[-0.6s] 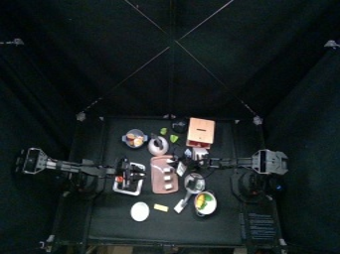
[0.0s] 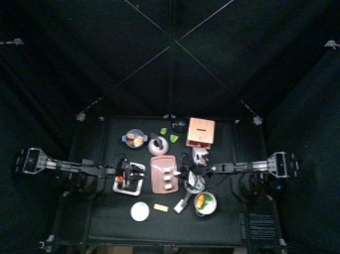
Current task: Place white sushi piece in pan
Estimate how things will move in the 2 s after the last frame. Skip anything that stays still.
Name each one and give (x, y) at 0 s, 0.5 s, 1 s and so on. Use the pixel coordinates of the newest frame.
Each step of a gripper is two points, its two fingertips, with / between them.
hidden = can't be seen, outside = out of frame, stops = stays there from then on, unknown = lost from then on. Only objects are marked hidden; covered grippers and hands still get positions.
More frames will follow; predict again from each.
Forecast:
white sushi piece: (177, 173) (186, 178) (195, 183) (198, 186) (197, 186)
right gripper: (176, 171)/(176, 176) (185, 176)/(185, 181) (193, 181)/(194, 186) (196, 184)/(198, 189) (196, 184)/(198, 189)

